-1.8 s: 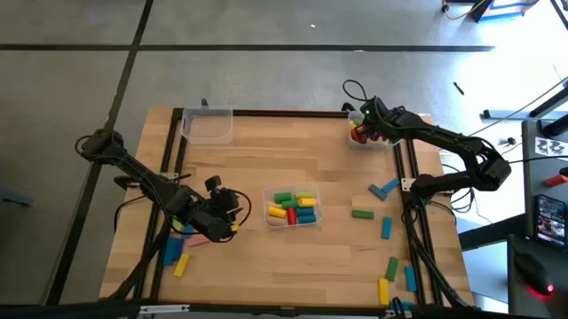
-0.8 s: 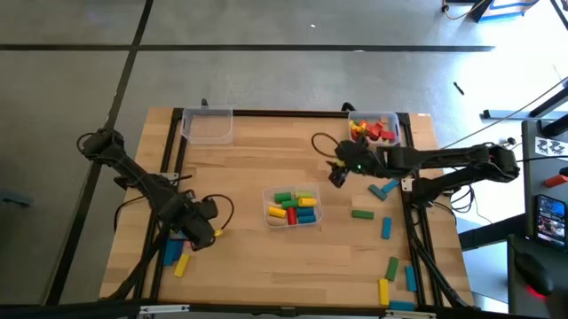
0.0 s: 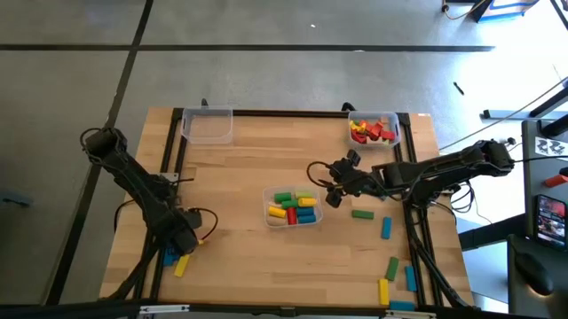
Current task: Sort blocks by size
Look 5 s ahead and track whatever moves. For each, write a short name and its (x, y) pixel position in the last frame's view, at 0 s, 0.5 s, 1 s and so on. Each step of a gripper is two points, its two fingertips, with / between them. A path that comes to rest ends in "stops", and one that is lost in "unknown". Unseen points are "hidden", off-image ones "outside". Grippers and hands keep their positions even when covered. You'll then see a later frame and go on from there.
light green block: hidden hidden hidden hidden hidden (234, 234) (254, 223) (270, 219) (275, 217) stops
robot's left gripper: (179, 221)/(180, 231) (176, 224)/(176, 232) (177, 225)/(177, 231) (180, 228)/(180, 230) (201, 236)/(201, 238) (233, 242)/(233, 245) (252, 228)/(252, 231) (267, 226)/(267, 228) (273, 220)/(273, 223) stops
robot's right gripper: (319, 180)/(326, 168) (319, 180)/(326, 168) (319, 180)/(326, 167) (318, 179)/(324, 167) (317, 180)/(323, 168) (301, 193)/(305, 179) (290, 216)/(289, 200) (287, 226)/(284, 209) (282, 226)/(282, 211) (271, 221)/(273, 207) (271, 218)/(272, 210)

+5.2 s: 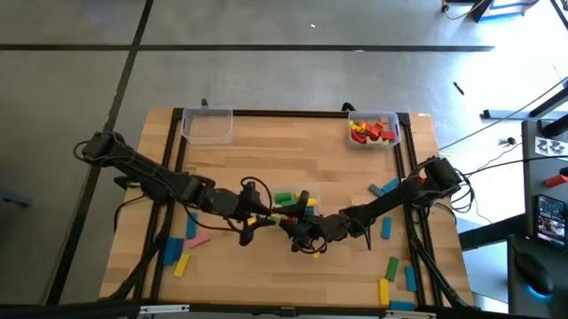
light green block: (276, 217) (289, 204) (315, 179) (347, 149) (361, 135) hidden hidden hidden (362, 128) stops
robot's left gripper: (275, 214)/(275, 221) (266, 201)/(267, 212) (263, 188)/(264, 198) (264, 166)/(268, 176) (264, 161)/(268, 170) (274, 152)/(278, 161) (277, 142)/(282, 151) stops
robot's right gripper: (271, 218)/(273, 210) (279, 210)/(281, 201) (309, 179)/(313, 171) (348, 147)/(354, 141) (371, 137)/(377, 133) (367, 130)/(374, 126) (368, 126)/(378, 122) (362, 129)/(376, 123) (356, 163)/(366, 154) (360, 203)/(364, 190) (355, 205)/(359, 191)

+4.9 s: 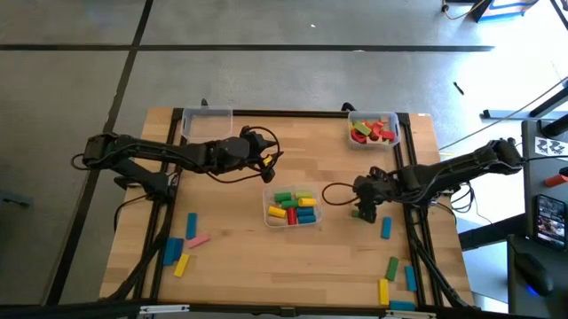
dark green block: (362, 214) (362, 214) (362, 214) (360, 211) (357, 211) (351, 213) (347, 214) (347, 214) (348, 214) (346, 214) (340, 215)
robot's left gripper: (277, 143)/(282, 151) (277, 143)/(282, 151) (276, 143)/(281, 152) (276, 145)/(281, 153) (281, 170)/(283, 181) (280, 175)/(283, 185) (280, 177)/(283, 188) stops
robot's right gripper: (355, 205)/(359, 191) (362, 213)/(365, 200) (363, 220)/(366, 207) (363, 214)/(365, 208) (357, 214)/(358, 210) (351, 214)/(352, 211) (350, 216)/(351, 211) (342, 219)/(345, 206) (346, 218)/(347, 209) (344, 216)/(345, 211) (338, 219)/(339, 213)

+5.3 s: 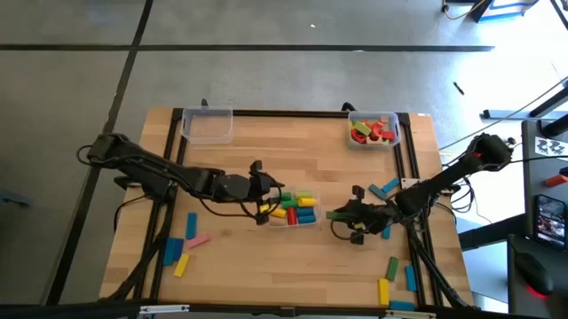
dark green block: (337, 215) (325, 209) (320, 208) (320, 208) (320, 209) (320, 210) (320, 210) (314, 207) (298, 199) (242, 151) hidden
robot's left gripper: (284, 185)/(286, 196) (299, 195)/(300, 207) (307, 201)/(307, 213) (308, 201)/(308, 213) (317, 205)/(316, 217) (317, 207)/(317, 214) (317, 205)/(316, 216) (316, 208)/(316, 215) (296, 196)/(297, 204) (242, 146)/(247, 151) (214, 124)/(220, 128)
robot's right gripper: (334, 219)/(334, 213) (322, 213)/(322, 205) (317, 212)/(317, 204) (316, 213)/(317, 205) (316, 213)/(317, 205) (316, 214)/(317, 207) (316, 214)/(317, 207) (316, 217)/(316, 208) (318, 225)/(317, 206) stops

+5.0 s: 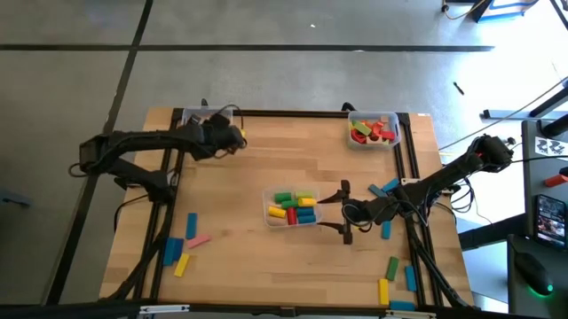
robot's left gripper: (214, 124)/(220, 128) (216, 124)/(222, 126) (218, 131)/(224, 133) (220, 129)/(227, 132) (220, 120)/(229, 125) (239, 140)/(245, 149) (248, 183)/(250, 195) (244, 214)/(243, 226) (217, 229)/(217, 240) (206, 230)/(208, 241) (201, 232)/(203, 243)

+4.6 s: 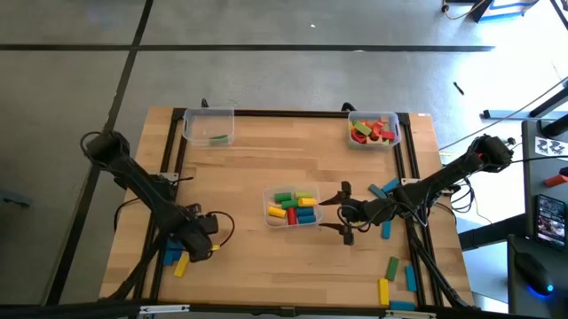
robot's left gripper: (205, 231)/(207, 241) (202, 232)/(204, 243) (204, 236)/(204, 242) (210, 232)/(211, 238) (226, 210)/(227, 216) (228, 156)/(232, 161) (218, 121)/(224, 125) (217, 118)/(222, 121) (218, 123)/(224, 125) (220, 120)/(229, 124) (229, 135)/(236, 143)

